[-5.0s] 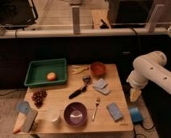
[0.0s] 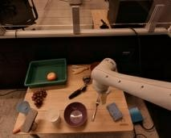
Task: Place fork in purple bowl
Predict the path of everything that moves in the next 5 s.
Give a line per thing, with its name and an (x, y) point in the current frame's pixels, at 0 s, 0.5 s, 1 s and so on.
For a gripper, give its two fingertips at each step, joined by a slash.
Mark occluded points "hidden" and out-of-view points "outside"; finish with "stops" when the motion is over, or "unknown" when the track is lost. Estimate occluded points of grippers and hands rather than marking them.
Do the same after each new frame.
robot gripper: (104, 104)/(99, 100) (104, 104)/(99, 99) (104, 104)/(99, 99) (104, 104)/(99, 99) (103, 104)/(99, 98) (103, 104)/(99, 98) (103, 104)/(100, 98) (103, 102)/(101, 98) (102, 101)/(100, 98) (99, 100)/(98, 98) (99, 93)/(95, 90)

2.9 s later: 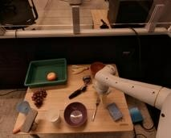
robot gripper: (103, 104)/(99, 97) (103, 103)/(100, 98) (102, 101)/(100, 99) (100, 100)/(98, 98) (99, 94)/(96, 91) (102, 98)/(97, 97) (102, 107)/(93, 104) (102, 111)/(90, 107) (99, 111)/(92, 108) (96, 109)/(94, 109) (96, 108)/(94, 108)

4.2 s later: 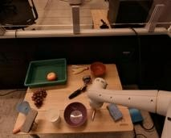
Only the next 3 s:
metal fork: (96, 109) (96, 108) (95, 107) (93, 105) (92, 104) (91, 102) (90, 101)
robot gripper: (96, 110)/(94, 109) (96, 109)/(94, 108) (95, 108)/(93, 107) (94, 106)/(92, 105) (93, 105)/(91, 104) (92, 103)/(90, 102) (92, 102)/(89, 101)

